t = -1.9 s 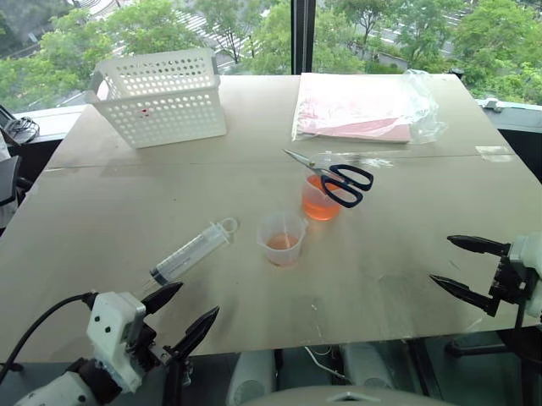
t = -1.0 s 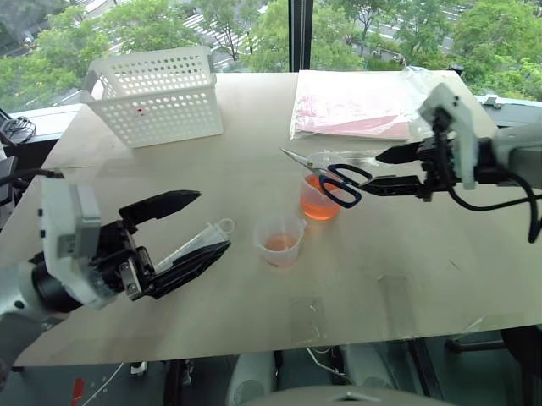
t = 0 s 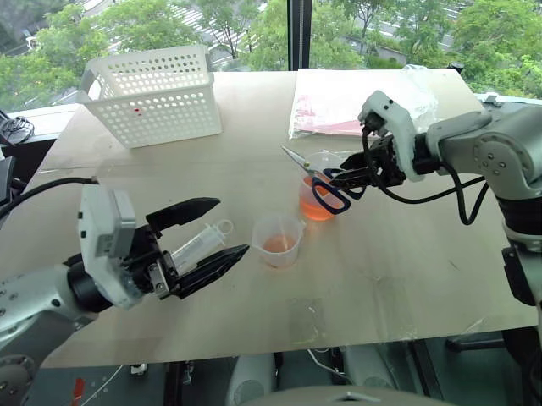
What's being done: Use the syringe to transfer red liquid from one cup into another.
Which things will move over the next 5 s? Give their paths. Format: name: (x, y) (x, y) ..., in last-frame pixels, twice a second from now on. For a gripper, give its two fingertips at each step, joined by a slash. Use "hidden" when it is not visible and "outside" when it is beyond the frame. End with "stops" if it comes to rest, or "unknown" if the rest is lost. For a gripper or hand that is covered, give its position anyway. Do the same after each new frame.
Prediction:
blue-handled scissors: (326, 179) (325, 179) (325, 179) (325, 179) (320, 179) (319, 178) (399, 179) (427, 198) (432, 204) (438, 206) (438, 206)
left gripper: (221, 200)/(250, 245) (218, 202)/(248, 245) (218, 203)/(248, 246) (221, 206)/(251, 249) (221, 206)/(251, 249) (220, 203)/(251, 246) (245, 199)/(272, 251) (282, 192)/(306, 248) (199, 171)/(233, 197) (160, 217)/(189, 239) (176, 228)/(197, 255)
right gripper: (339, 167)/(329, 183) (331, 173)/(322, 192) (330, 173)/(320, 193) (331, 173)/(324, 193) (332, 178)/(326, 191) (332, 176)/(327, 190) (409, 182)/(405, 191) (422, 205)/(418, 212) (405, 191)/(400, 231) (396, 202)/(406, 271) (369, 211)/(374, 280)

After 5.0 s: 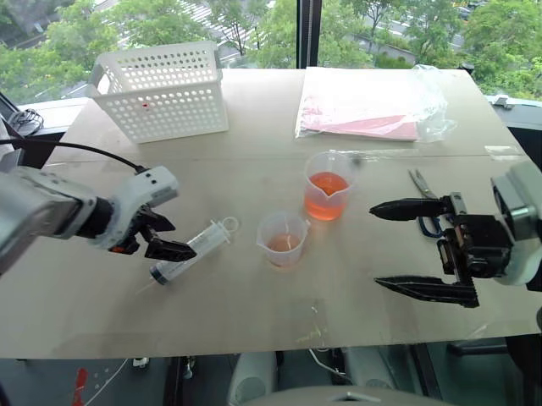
clear plastic syringe: (191, 252) (189, 248) (253, 188) (317, 129) (333, 130) (335, 151) (336, 157) (336, 159) (337, 160) (334, 156) (331, 153)
left gripper: (176, 228)/(197, 255) (200, 230)/(210, 249) (260, 171)/(272, 187) (320, 112)/(335, 126) (334, 114)/(349, 129) (335, 137)/(350, 153) (335, 145)/(350, 161) (336, 146)/(350, 162) (336, 148)/(350, 163) (333, 143)/(348, 158) (331, 140)/(346, 153)
right gripper: (369, 211)/(374, 280) (368, 215)/(369, 282) (387, 190)/(377, 244) (406, 165)/(385, 206) (413, 165)/(393, 205) (413, 150)/(389, 191) (379, 111)/(359, 131) (362, 107)/(345, 122) (347, 116)/(340, 124) (341, 108)/(336, 118) (337, 102)/(333, 113)

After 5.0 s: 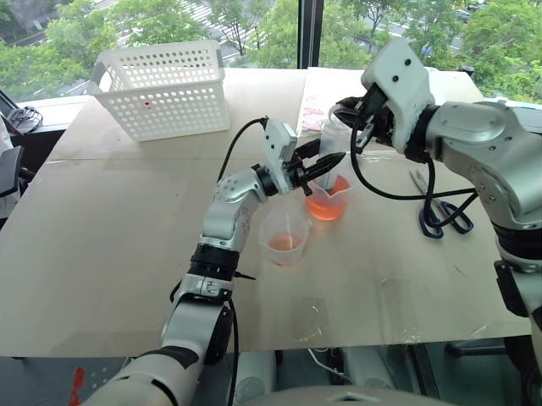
clear plastic syringe: (331, 153) (331, 152) (332, 151) (337, 149) (338, 140) (330, 122) (317, 94) (274, 143) (271, 174) (277, 183) (284, 193)
left gripper: (331, 140)/(346, 153) (331, 140)/(346, 154) (332, 140)/(346, 155) (335, 140)/(350, 154) (336, 132)/(352, 147) (330, 114)/(346, 129) (315, 83)/(334, 97) (272, 133)/(293, 145) (267, 166)/(289, 180) (274, 174)/(295, 190) (281, 183)/(301, 199)
right gripper: (337, 102)/(333, 113) (336, 100)/(333, 110) (337, 96)/(333, 106) (351, 81)/(338, 101) (394, 103)/(370, 137) (430, 151)/(408, 191) (456, 187)/(437, 233) (434, 178)/(418, 226) (419, 169)/(406, 220) (371, 149)/(357, 198) (323, 129)/(308, 177)

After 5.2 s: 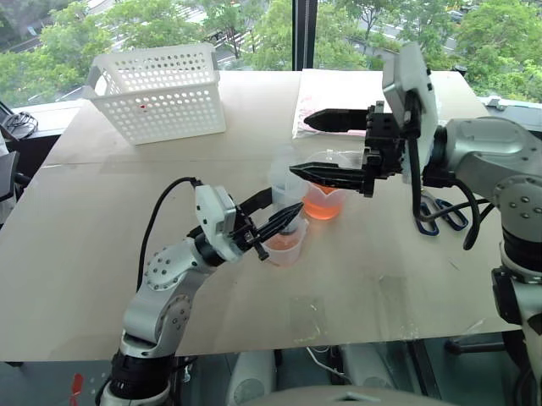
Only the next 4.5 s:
clear plastic syringe: (286, 196) (288, 192) (289, 193) (290, 203) (287, 198) (264, 181) (219, 181) (205, 183) (213, 192) (221, 201)
left gripper: (284, 186)/(303, 203) (284, 184)/(303, 200) (285, 184)/(305, 200) (285, 191)/(305, 207) (281, 184)/(302, 200) (260, 169)/(282, 183) (220, 168)/(237, 180) (206, 168)/(220, 180) (194, 173)/(218, 189) (182, 178)/(215, 199)
right gripper: (303, 121)/(289, 168) (285, 137)/(282, 150) (282, 140)/(280, 152) (280, 159)/(279, 171) (282, 154)/(279, 186) (308, 148)/(301, 209) (361, 181)/(356, 236) (394, 203)/(391, 257) (402, 193)/(398, 249) (409, 182)/(406, 240)

